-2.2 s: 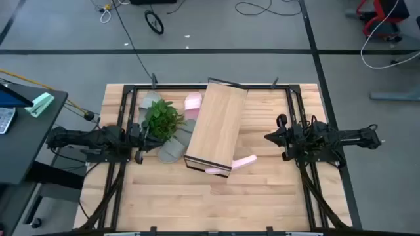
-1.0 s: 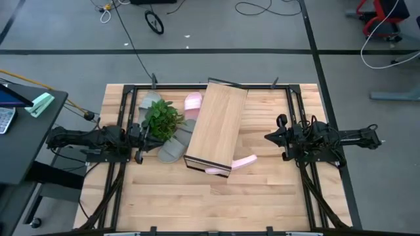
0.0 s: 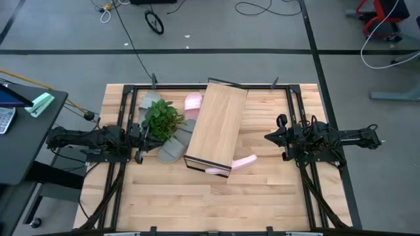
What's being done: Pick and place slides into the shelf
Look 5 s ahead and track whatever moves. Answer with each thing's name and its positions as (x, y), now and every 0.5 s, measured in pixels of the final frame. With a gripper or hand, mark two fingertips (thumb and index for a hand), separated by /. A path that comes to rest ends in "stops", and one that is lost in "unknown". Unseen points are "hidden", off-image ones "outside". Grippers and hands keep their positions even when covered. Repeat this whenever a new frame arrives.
robot's left gripper: (164, 143)/(164, 145) (164, 143)/(164, 145) (164, 143)/(164, 144) (164, 142)/(164, 143) (162, 134)/(161, 134) (153, 113)/(153, 114) (142, 95)/(142, 95) (146, 81)/(147, 82) (156, 76)/(156, 76) (155, 77)/(156, 78) (161, 100)/(162, 102)
robot's right gripper: (265, 137)/(265, 137) (265, 137)/(265, 137) (265, 137)/(265, 137) (265, 137)/(265, 137) (265, 134)/(264, 134) (268, 121)/(268, 121) (279, 114)/(278, 114) (291, 120)/(291, 120) (271, 145)/(271, 145) (264, 159)/(262, 155) (256, 159)/(253, 150)

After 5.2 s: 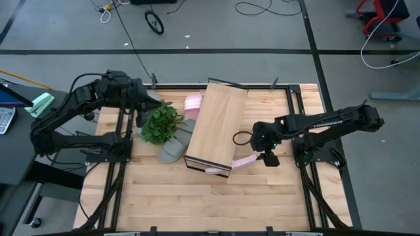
pink slide sandal: (231, 163) (231, 163) (232, 163) (236, 159) (250, 155) (262, 139) (262, 127) (250, 110) (230, 90) (210, 77) (207, 82)
robot's left gripper: (162, 104)/(162, 106) (160, 103)/(160, 105) (160, 103)/(160, 105) (159, 102)/(160, 104) (159, 102)/(160, 103) (163, 106)/(163, 106) (171, 103)/(171, 104) (173, 104)/(173, 104) (175, 101)/(175, 102) stops
robot's right gripper: (256, 160)/(253, 151) (254, 164)/(250, 154) (254, 162)/(252, 157) (259, 161)/(259, 158) (279, 158)/(278, 156) (295, 146)/(295, 144) (291, 142)/(291, 140) (279, 125)/(279, 122) (259, 99)/(259, 97) (234, 88)/(235, 85) (232, 90)/(233, 88)

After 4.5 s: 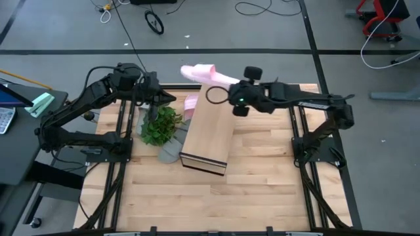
pink slide sandal: (210, 77) (207, 82) (209, 85) (211, 85) (213, 86) (213, 88) stops
robot's left gripper: (176, 98)/(176, 99) (176, 98)/(176, 99) (176, 98)/(176, 99) (176, 98)/(176, 99) (176, 98)/(176, 99) (176, 98)/(176, 99) (176, 99)/(176, 99) (176, 99)/(176, 99) (175, 98)/(175, 99) (176, 82)/(176, 82) (173, 66)/(173, 67)
robot's right gripper: (236, 88)/(236, 85) (233, 90)/(233, 88) (234, 93)/(234, 91) (235, 90)/(236, 88) (235, 91)/(235, 88) (237, 97)/(238, 91) (235, 101)/(236, 94) (237, 103)/(238, 94) (247, 102)/(250, 92) (254, 103)/(259, 95) (252, 112)/(256, 103)

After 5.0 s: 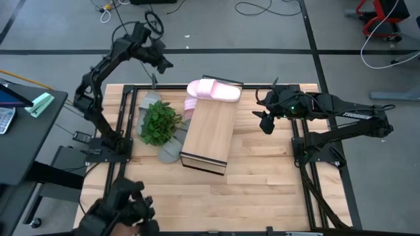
human hand: (140, 227)/(131, 214) (152, 221)/(142, 205) (157, 223)/(149, 206) (163, 225)/(156, 207) (163, 230)/(158, 213) (164, 232)/(160, 215) (167, 230)/(162, 214) (170, 230)/(164, 213) (172, 230)/(167, 215) (171, 230)/(167, 216) (165, 226)/(161, 212)
robot's left gripper: (173, 65)/(174, 66) (177, 75)/(179, 76) (184, 83)/(186, 86) (185, 87)/(187, 89) (184, 95)/(186, 96) (185, 98)/(187, 100) (189, 96)/(191, 98) (189, 95)/(191, 97) (190, 97)/(192, 99) (191, 98)/(191, 98) (188, 94)/(188, 94)

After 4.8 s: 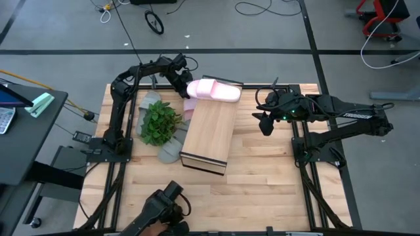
pink slide sandal: (192, 111) (187, 103) (182, 94) (177, 83) (172, 74) (170, 62) (176, 60) (189, 75) (199, 89) (207, 97) (214, 104)
human hand: (169, 229)/(165, 214) (160, 223)/(154, 208) (150, 219)/(144, 203) (138, 219)/(132, 204) (130, 226)/(123, 210) outside outside outside outside outside outside
robot's left gripper: (189, 97)/(189, 97) (183, 89)/(183, 90) (176, 78)/(176, 78) (168, 66)/(168, 66) (157, 58)/(157, 58) (146, 46)/(146, 46) (149, 48)/(149, 47) (169, 73)/(169, 73) (173, 82)/(173, 81) (184, 98)/(185, 98) (195, 106)/(195, 106)
robot's right gripper: (252, 115)/(256, 108) (252, 115)/(256, 108) (252, 115)/(256, 108) (252, 114)/(255, 107) (247, 110)/(251, 102) (242, 101)/(246, 92) (237, 100)/(241, 91) (237, 106)/(239, 98) (241, 107)/(241, 107) stops

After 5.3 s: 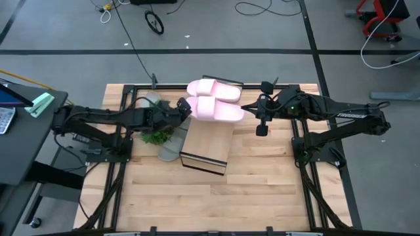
robot's left gripper: (190, 111)/(191, 111) (188, 109)/(188, 108) (188, 106)/(188, 106) (187, 107)/(188, 106) (185, 109)/(188, 106) (184, 110)/(189, 104) (184, 110)/(190, 104) (184, 109)/(189, 103) (185, 112)/(190, 106) (184, 109)/(190, 104) (163, 93)/(168, 90)

